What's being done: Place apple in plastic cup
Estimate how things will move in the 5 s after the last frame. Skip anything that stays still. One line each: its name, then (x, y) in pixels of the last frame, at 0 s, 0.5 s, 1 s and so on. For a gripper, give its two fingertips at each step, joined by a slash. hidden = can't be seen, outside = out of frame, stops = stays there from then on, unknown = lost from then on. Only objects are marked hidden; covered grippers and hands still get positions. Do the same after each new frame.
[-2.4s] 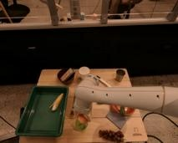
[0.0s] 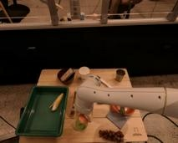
red apple: (83, 118) (83, 118) (83, 118) (83, 118) (82, 118) (82, 121) (81, 123) stops
robot gripper: (77, 117)/(89, 122) (77, 117)/(89, 122) (77, 117)/(89, 122) (77, 118)/(89, 122) (76, 117)/(88, 121) (73, 115)/(90, 122) (70, 111)/(93, 123) (70, 112)/(93, 123) stops

